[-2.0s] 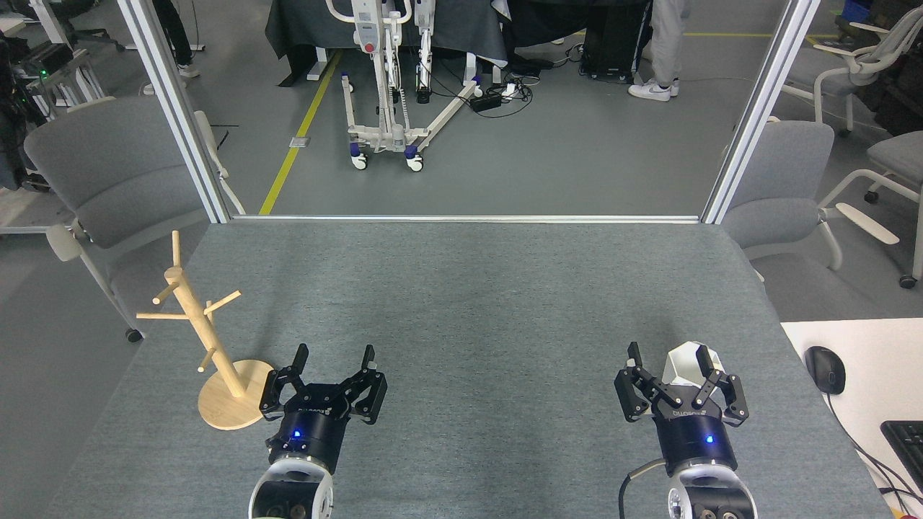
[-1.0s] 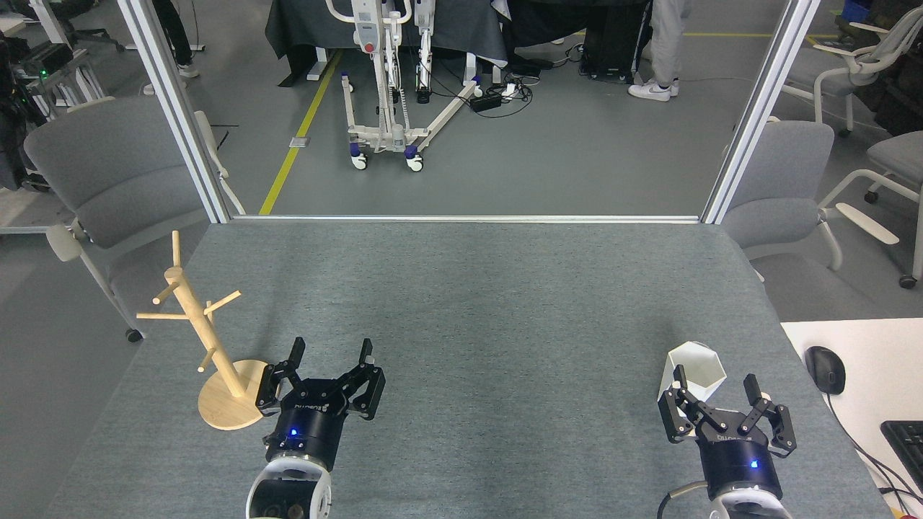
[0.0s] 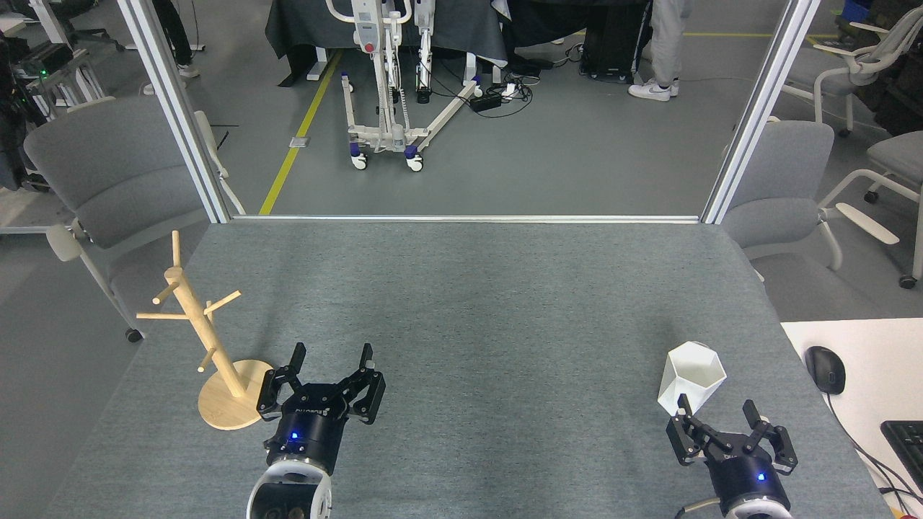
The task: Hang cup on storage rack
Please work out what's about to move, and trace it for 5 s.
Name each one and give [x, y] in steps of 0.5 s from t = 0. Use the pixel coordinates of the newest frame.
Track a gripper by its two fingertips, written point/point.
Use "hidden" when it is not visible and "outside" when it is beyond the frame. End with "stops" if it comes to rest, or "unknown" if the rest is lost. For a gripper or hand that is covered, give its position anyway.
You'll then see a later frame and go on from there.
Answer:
robot's right gripper: [746, 405]/[685, 400] [744, 396]/[685, 392] [740, 394]/[681, 390] [737, 392]/[680, 388] [735, 388]/[678, 384] [729, 380]/[672, 376] [724, 371]/[669, 366] [729, 372]/[673, 367] [723, 369]/[668, 364] stops

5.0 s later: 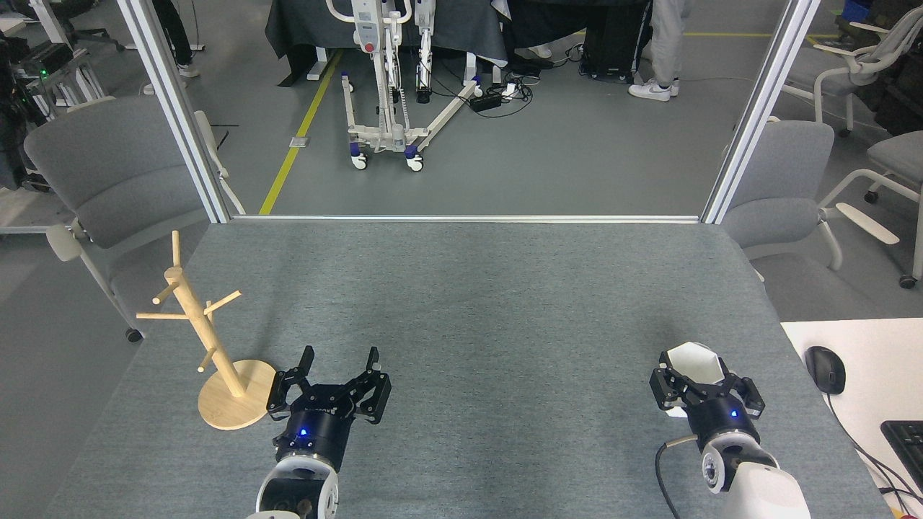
white hexagonal cup: [691, 379] [689, 379] [687, 376] [685, 373] [705, 330] [662, 296] [604, 293] [561, 306] [540, 312] [522, 319] [515, 326]
robot's left gripper: [317, 346]/[375, 348] [317, 345]/[375, 347] [318, 344]/[377, 346] [318, 345]/[376, 347] [315, 340]/[375, 342] [385, 349]/[445, 369] [490, 367]/[544, 414] [518, 343]/[567, 390] [506, 331]/[556, 371] [505, 319]/[552, 355] [529, 333]/[529, 333]
robot's right gripper: [717, 364]/[665, 359] [714, 365]/[661, 361] [697, 360]/[672, 358] [688, 355]/[676, 355] [709, 311]/[697, 311] [697, 268]/[691, 266] [606, 275]/[598, 273] [569, 293]/[562, 291] [546, 297]/[539, 295] [528, 307]/[521, 305] [528, 315]/[504, 310]

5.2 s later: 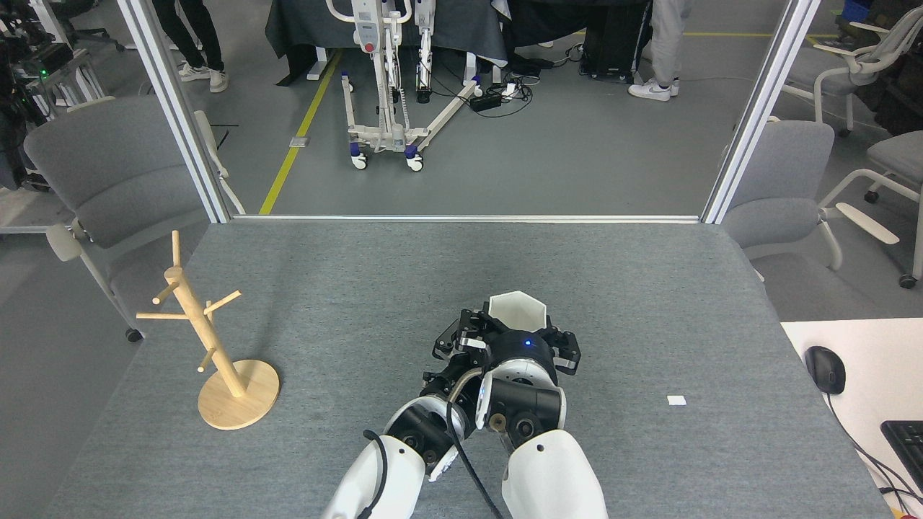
white hexagonal cup: [515, 327] [509, 334] [445, 372] [367, 417] [208, 455] [90, 410] [80, 358] [64, 334] [74, 334] [104, 338] [120, 340]
robot's left gripper: [528, 334]/[528, 334] [521, 340]/[521, 340] [512, 391]/[512, 391] [383, 417]/[383, 417] [223, 451]/[223, 451] [113, 402]/[113, 402] [95, 354]/[95, 354] [79, 333]/[79, 333] [83, 333]/[83, 333] [116, 336]/[116, 336] [122, 337]/[122, 337]
robot's right gripper: [547, 324]/[484, 311] [539, 312]/[475, 300] [597, 231]/[527, 211] [739, 264]/[678, 254] [723, 357]/[664, 357] [703, 392]/[641, 392] [724, 395]/[661, 391] stops

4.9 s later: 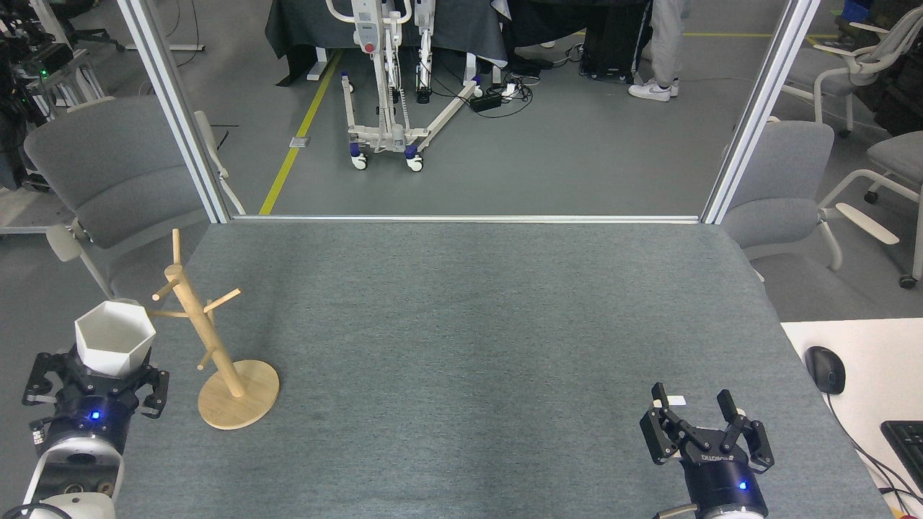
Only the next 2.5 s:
white hexagonal cup: [115, 339] [135, 346] [152, 350] [171, 353] [158, 360] [170, 355]
robot's left gripper: [122, 338]/[122, 338] [140, 345]/[140, 345] [119, 348]/[182, 363] [139, 355]/[203, 370] [184, 389]/[243, 401] [268, 393]/[324, 401]
robot's right gripper: [721, 394]/[660, 388] [721, 394]/[661, 388] [720, 394]/[660, 388] [711, 384]/[652, 377] [704, 380]/[646, 373] [704, 364]/[644, 358]

